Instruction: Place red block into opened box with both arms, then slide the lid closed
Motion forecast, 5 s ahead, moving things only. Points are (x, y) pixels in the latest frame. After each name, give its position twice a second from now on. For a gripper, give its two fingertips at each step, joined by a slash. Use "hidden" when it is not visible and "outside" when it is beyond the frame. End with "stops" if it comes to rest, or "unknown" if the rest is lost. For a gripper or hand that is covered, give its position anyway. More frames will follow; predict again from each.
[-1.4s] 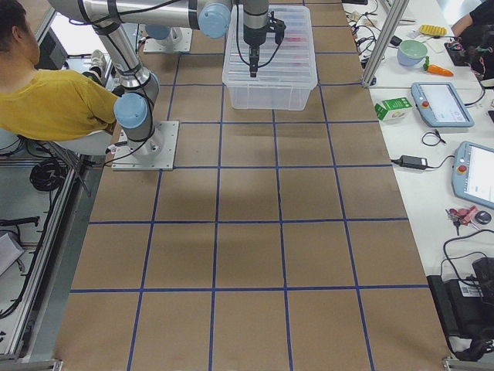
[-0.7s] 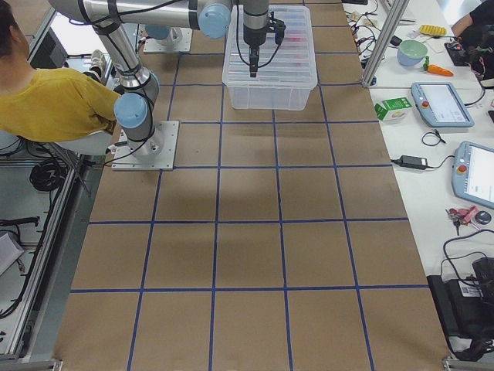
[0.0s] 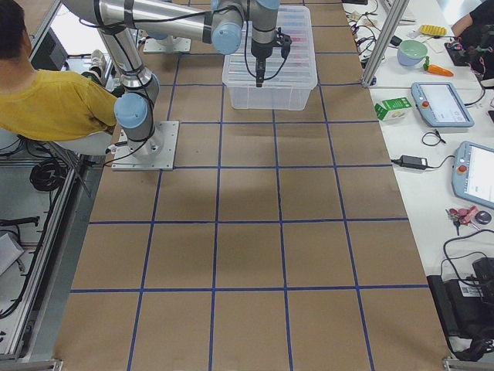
clear plastic box lid: (270, 44) (270, 44) (270, 44) (270, 44) (270, 47) (271, 50) (271, 52) (271, 57) (272, 61) (272, 65) (272, 68)
robot's right gripper: (260, 70)/(259, 86) (267, 75)/(265, 91) (270, 75)/(269, 91) (271, 79)/(270, 96) (270, 86)/(269, 101) (271, 87)/(270, 103) (271, 95)/(272, 110) (272, 101)/(272, 117) (273, 106)/(274, 122) (274, 107)/(275, 123) (274, 115)/(275, 131)

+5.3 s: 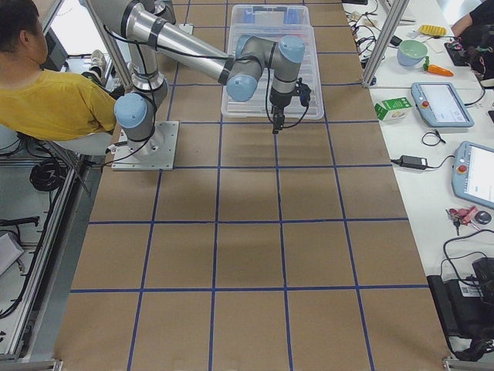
robot's left gripper: outside outside outside outside outside outside outside outside/(267, 3) (271, 6)/(270, 12) (271, 14)/(270, 19) (272, 16)/(271, 18)
robot's right gripper: (274, 116)/(275, 133) (274, 114)/(275, 130) (278, 103)/(279, 120) (278, 84)/(279, 101) (275, 72)/(277, 88) (273, 68)/(276, 83) (272, 57)/(273, 74) (270, 52)/(272, 68) stops

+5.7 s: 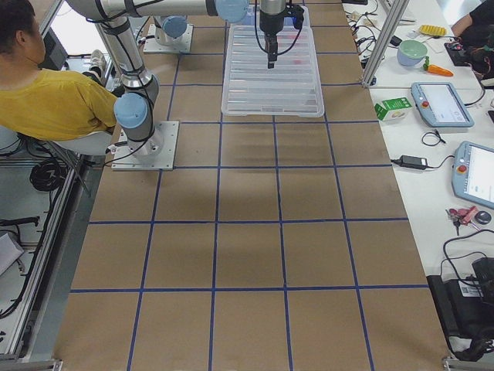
robot's left gripper: outside outside (266, 14)/(266, 17) (264, 24)/(264, 27) (262, 28)/(262, 31) (262, 32)/(262, 35) (261, 36)/(261, 39) (260, 37)/(261, 41) (263, 30)/(264, 38) (268, 7)/(269, 16) outside
robot's right gripper: (268, 52)/(271, 68) (268, 52)/(271, 68) (268, 53)/(271, 68) (267, 54)/(270, 70) (267, 55)/(269, 70) (267, 55)/(269, 71) (266, 56)/(268, 72) (266, 56)/(268, 72) (267, 56)/(269, 72) (270, 64)/(272, 80) (275, 89)/(274, 107)

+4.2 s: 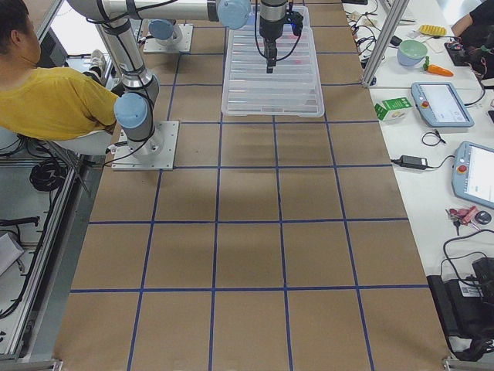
clear plastic box lid: (272, 70) (272, 70) (272, 70) (272, 70) (272, 69) (272, 68) (272, 64) (272, 57) (271, 51) (270, 46) (270, 45)
robot's left gripper: (265, 25)/(266, 33) outside/(269, 7) outside stops
robot's right gripper: (267, 57)/(270, 73) (272, 71)/(273, 88) (275, 97)/(275, 115) (275, 112)/(275, 130) (271, 120)/(271, 138) (271, 120)/(271, 138) (272, 113)/(273, 131) (272, 104)/(273, 120) (270, 96)/(272, 112) (268, 92)/(271, 107) (267, 89)/(271, 104)

